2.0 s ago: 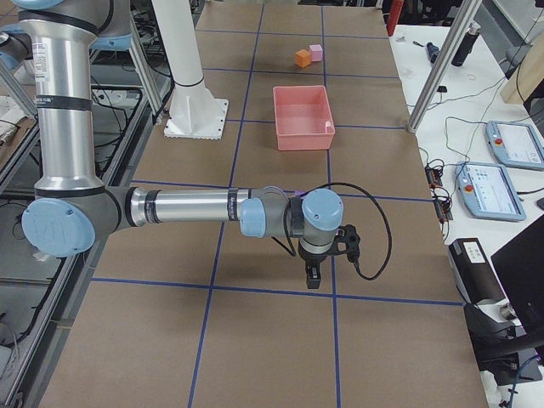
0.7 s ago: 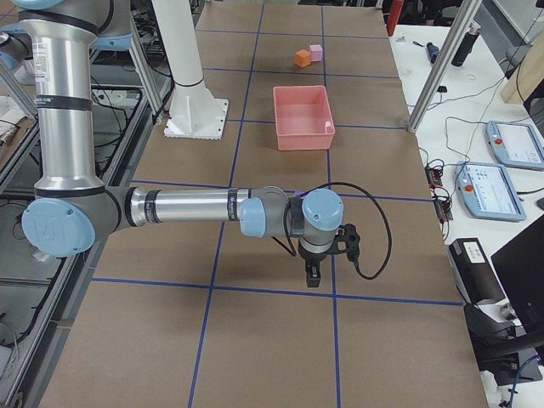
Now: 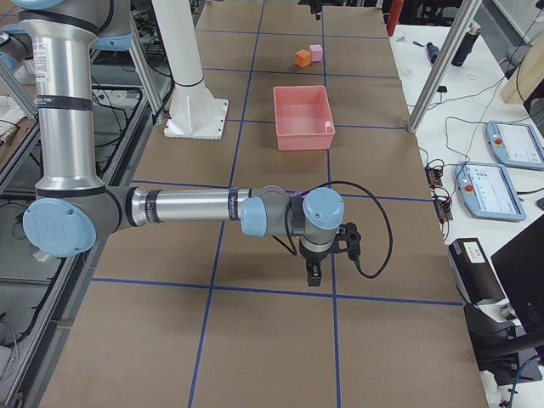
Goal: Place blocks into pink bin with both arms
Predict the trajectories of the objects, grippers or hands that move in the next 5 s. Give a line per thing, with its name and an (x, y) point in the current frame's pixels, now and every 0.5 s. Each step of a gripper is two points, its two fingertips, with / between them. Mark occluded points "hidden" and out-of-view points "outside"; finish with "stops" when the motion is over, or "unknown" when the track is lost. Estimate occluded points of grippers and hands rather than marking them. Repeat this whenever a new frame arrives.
orange block: (303, 58) (303, 58) (303, 58) (303, 58) (302, 56) (302, 54) (301, 52) (303, 48) (307, 47) (314, 49) (316, 57)
robot's left gripper: (312, 13)/(317, 18) (304, 36)/(311, 43) (301, 43)/(309, 51) (300, 47)/(307, 55) (298, 50)/(306, 59) (300, 52)/(306, 60) (298, 46)/(302, 51) (299, 39)/(303, 45) (304, 41)/(308, 45) (311, 43)/(316, 46) (315, 55)/(322, 57)
robot's right gripper: (309, 249)/(311, 279) (308, 250)/(311, 279) (309, 249)/(311, 279) (308, 250)/(311, 280) (309, 249)/(311, 279) (309, 249)/(311, 279) (310, 242)/(314, 272) (313, 232)/(319, 261) (320, 210)/(322, 238) (316, 196)/(313, 221) (307, 203)/(305, 226)

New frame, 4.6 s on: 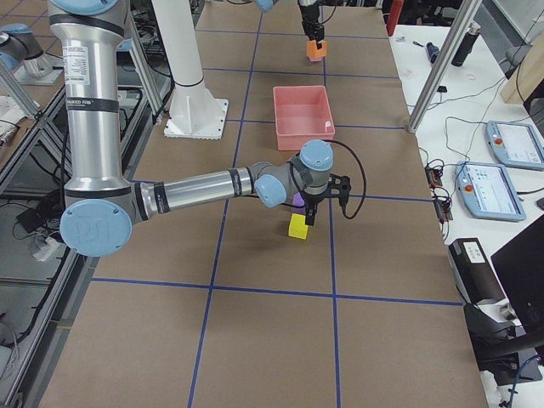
orange block: (316, 49) (317, 60) (317, 70) (317, 77) (316, 79) (314, 90) (312, 103) (309, 116) (297, 122) stops
yellow block: (298, 226) (298, 226) (298, 226) (298, 226) (298, 226) (302, 224) (306, 221) (311, 218) (322, 187) (323, 147) (322, 109)
robot's left gripper: (313, 45)/(319, 48) (315, 58)/(322, 60) (313, 69)/(321, 72) (313, 73)/(321, 76) (312, 75)/(320, 78) (312, 77)/(319, 80) (311, 79)/(318, 82) (308, 78)/(319, 83) (305, 69)/(314, 74) (309, 41)/(312, 48) (317, 20)/(317, 30)
robot's right gripper: (313, 197)/(310, 221) (304, 205)/(302, 228) (300, 212)/(298, 233) (299, 213)/(297, 235) (298, 213)/(297, 233) (298, 215)/(297, 236) (301, 222)/(300, 236) (312, 211)/(311, 224) (326, 178)/(324, 193) (331, 123)/(328, 137) (324, 102)/(322, 114)

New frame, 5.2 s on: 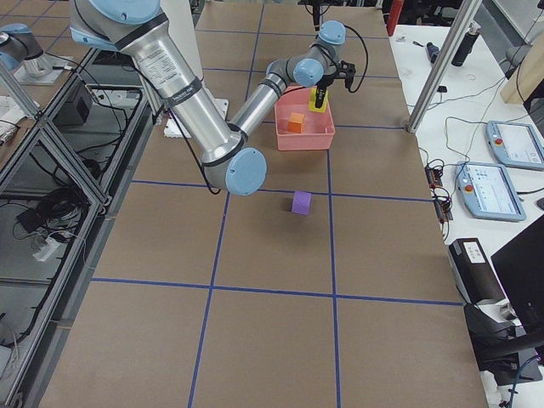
pink block: hidden hidden hidden hidden hidden hidden hidden (322, 35) (320, 45) (314, 63) (306, 83)
yellow block: (318, 100) (310, 100) (309, 101) (309, 103) (309, 105) (319, 129) (319, 130) (319, 129) hidden hidden hidden
robot's left gripper: (317, 19)/(317, 29) (319, 26)/(318, 35) (321, 31)/(322, 40) (319, 38)/(322, 46) (317, 42)/(319, 51) (316, 45)/(318, 53) (317, 45)/(318, 50) (322, 32)/(324, 37) (325, 31)/(330, 35) (312, 61)/(318, 64) (306, 78)/(312, 82)
robot's right gripper: (319, 96)/(318, 107) (311, 96)/(310, 106) (310, 98)/(309, 108) (309, 98)/(309, 108) (309, 99)/(309, 109) (309, 93)/(308, 109) (315, 87)/(314, 104) (326, 104)/(328, 122) (325, 149)/(327, 169) (320, 173)/(321, 193) (313, 179)/(313, 198)

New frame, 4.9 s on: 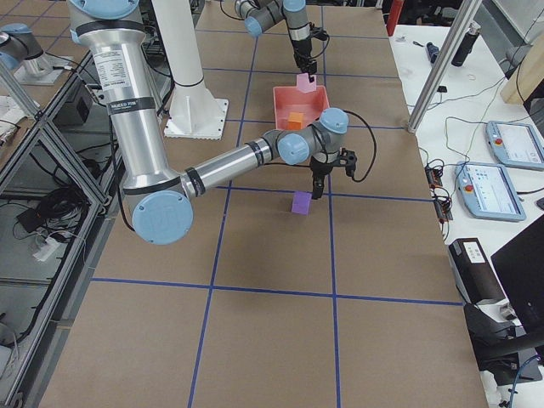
pink block: (306, 82) (305, 84) (308, 99) (311, 112) hidden hidden hidden hidden (311, 112) stops
purple block: (301, 202) (301, 202) (301, 202) (306, 194) (317, 177) (329, 160) (329, 140) (311, 114) (299, 100) (295, 101) (294, 103)
robot's left gripper: (306, 77)/(312, 80) (305, 80)/(311, 84) (303, 77)/(312, 83) (303, 76)/(313, 83) (303, 76)/(313, 83) (305, 70)/(313, 77) (307, 49)/(310, 58) (310, 34)/(312, 44) (310, 29)/(311, 39) stops
robot's right gripper: (315, 178)/(315, 198) (305, 183)/(305, 202) (302, 186)/(302, 205) (299, 190)/(299, 208) (303, 193)/(303, 205) (326, 164)/(325, 177) (334, 126)/(333, 140) (314, 97)/(311, 108) (297, 93)/(295, 103) (295, 91)/(293, 101) (297, 82)/(293, 98)

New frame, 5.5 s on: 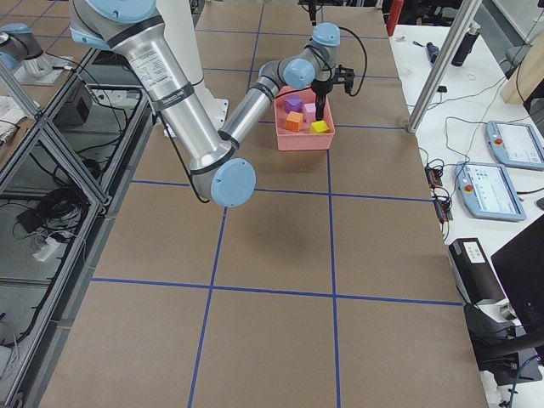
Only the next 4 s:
robot's left gripper: (313, 13)/(314, 24) outside outside outside stops
robot's right gripper: (319, 101)/(317, 119) (331, 168)/(337, 189) (322, 211)/(325, 236) (312, 236)/(313, 262) (309, 254)/(312, 283) stops

